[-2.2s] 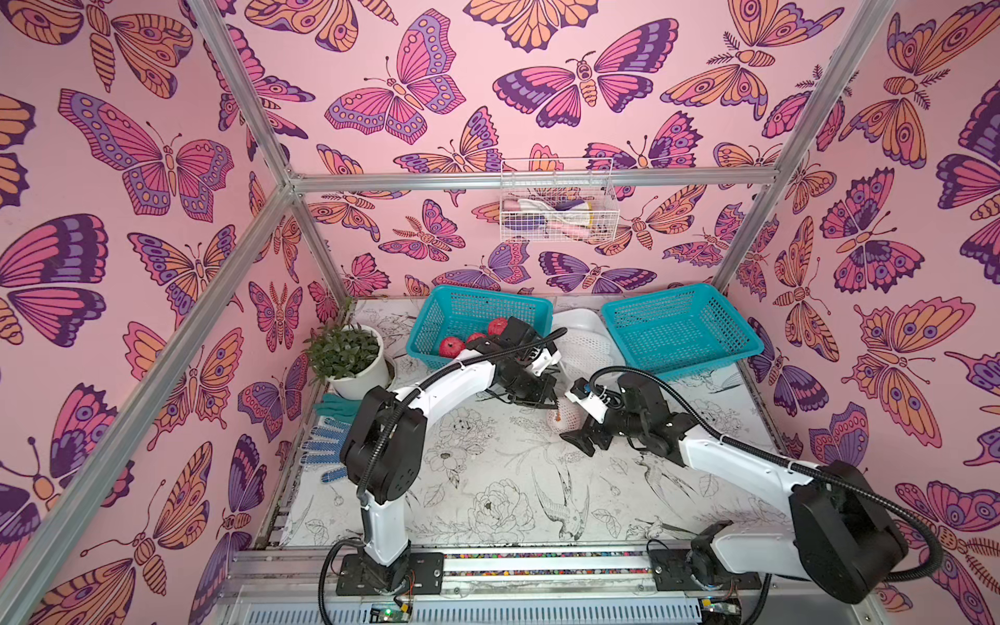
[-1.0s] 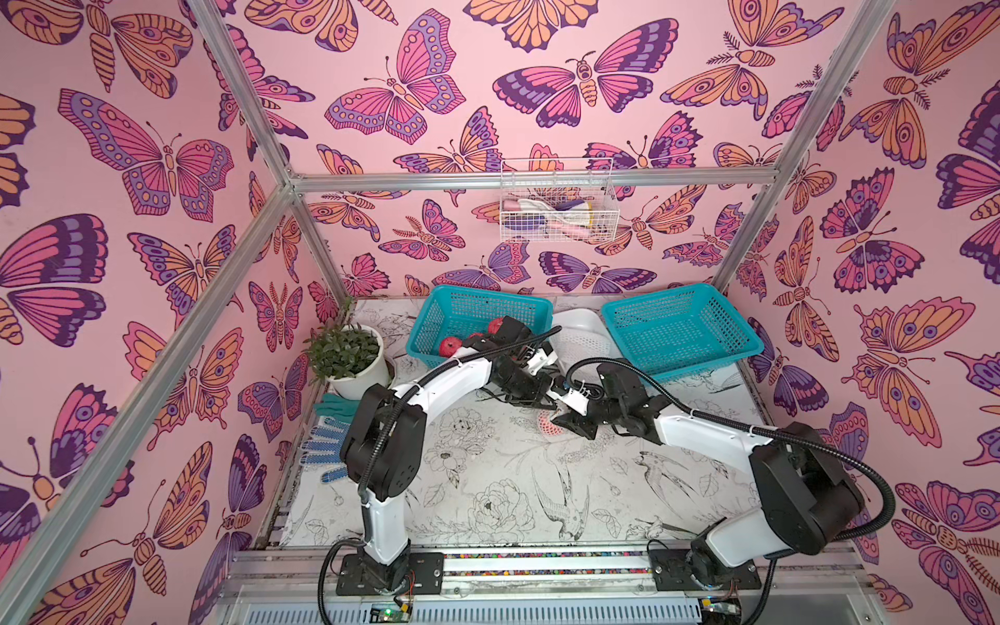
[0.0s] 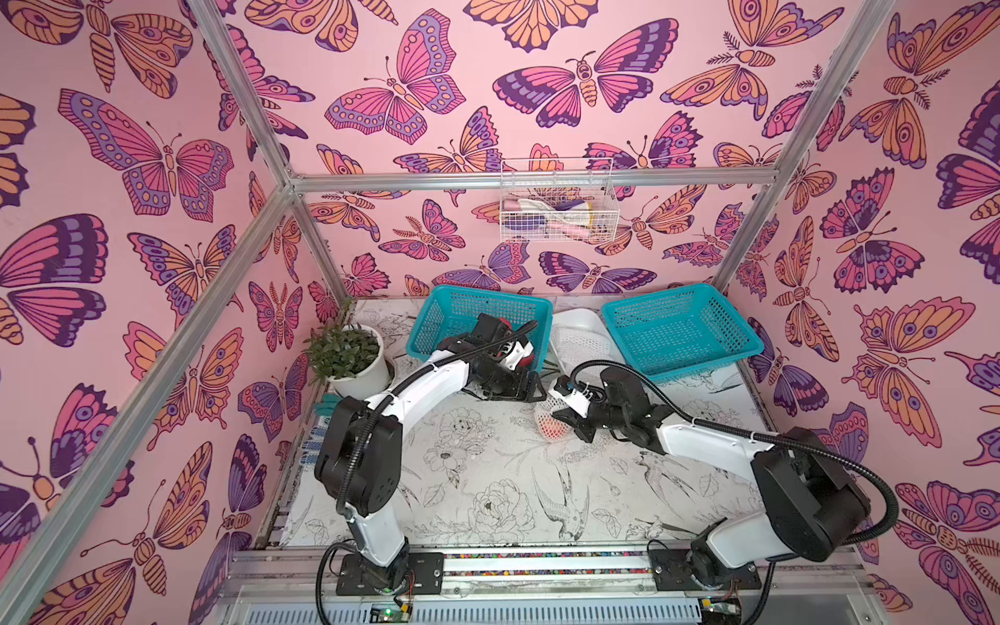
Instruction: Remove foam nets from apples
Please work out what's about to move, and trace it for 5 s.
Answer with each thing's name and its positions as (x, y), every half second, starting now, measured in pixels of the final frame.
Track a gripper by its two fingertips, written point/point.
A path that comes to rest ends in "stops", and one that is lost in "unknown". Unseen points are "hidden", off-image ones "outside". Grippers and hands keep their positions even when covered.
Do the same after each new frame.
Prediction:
white foam net: (550, 419) (550, 419) (552, 419) (552, 417) (552, 413) (557, 394) (575, 357) (574, 344) (576, 351) (582, 358) (584, 359)
robot's left gripper: (521, 397)/(546, 398) (515, 404)/(537, 418) (529, 400)/(546, 418) (537, 397)/(548, 409) (529, 388)/(545, 406) (524, 388)/(542, 405) (512, 377)/(532, 392) (519, 385)/(538, 398) stops
robot's right gripper: (551, 413)/(552, 411) (551, 414)/(552, 411) (551, 414)/(551, 411) (551, 411)/(552, 410) (553, 405)/(554, 404) (555, 398)/(555, 397) (577, 350)/(578, 349) (605, 336)/(605, 335) (593, 345)/(594, 345) (581, 348)/(582, 347) (577, 356)/(586, 348)

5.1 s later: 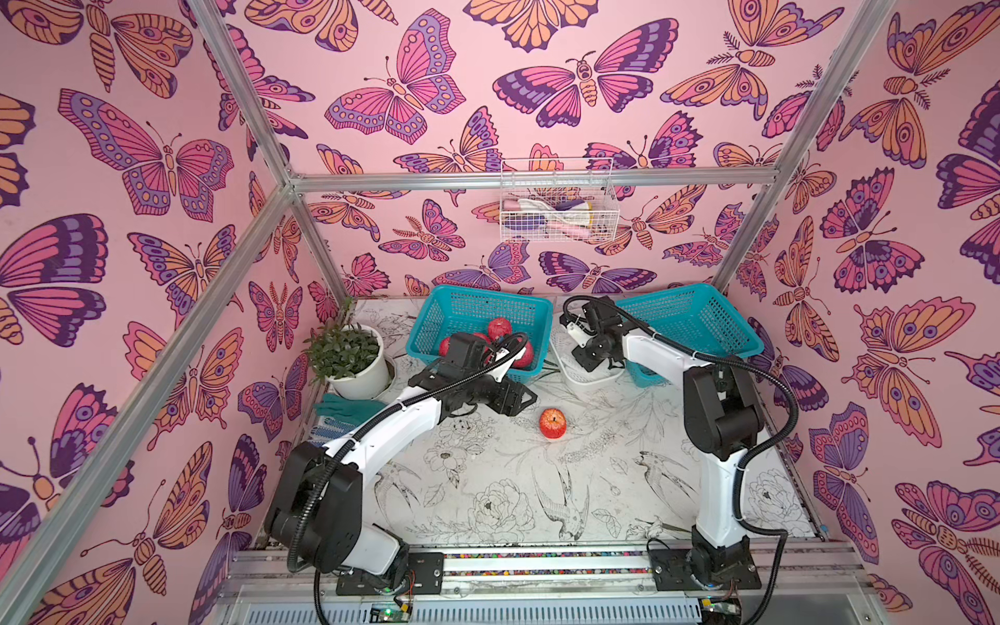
red apple: (552, 423) (552, 423) (552, 423) (552, 423) (552, 423) (552, 423) (552, 423) (551, 419) (535, 390) (509, 342) hidden
robot's left gripper: (515, 387)/(535, 398) (514, 383)/(534, 396) (513, 386)/(533, 398) (516, 390)/(538, 405) (535, 408)/(560, 435) (538, 410)/(561, 436) (544, 415)/(562, 436) (546, 415)/(559, 432) (538, 399)/(552, 416) (479, 324)/(497, 331) (458, 314)/(475, 318)
robot's right gripper: (577, 357)/(587, 347) (577, 351)/(593, 336) (575, 352)/(593, 336) (575, 348)/(594, 332) (610, 333)/(644, 318) (625, 349)/(662, 336) (623, 352)/(658, 340) stops

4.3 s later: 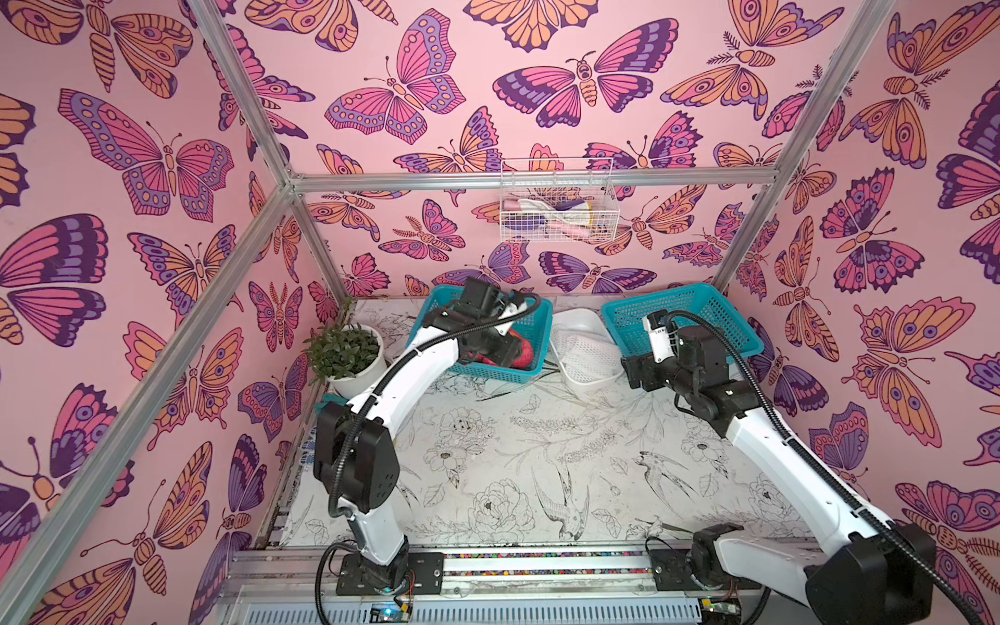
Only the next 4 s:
red apple: (509, 342) hidden hidden hidden (459, 327) stops
robot's left gripper: (502, 343)/(519, 353) (462, 319)/(479, 323) (455, 323)/(471, 327) (453, 328)/(473, 332) (448, 322)/(476, 327) (436, 316)/(469, 320) (401, 388)/(441, 391) (389, 396)/(427, 395) (390, 385)/(428, 384)
robot's right gripper: (624, 358)/(659, 348) (619, 359)/(653, 349) (616, 352)/(650, 341) (614, 355)/(647, 344) (617, 354)/(651, 344) (626, 363)/(663, 354) (656, 382)/(697, 382) (646, 390)/(683, 390) (649, 379)/(687, 381)

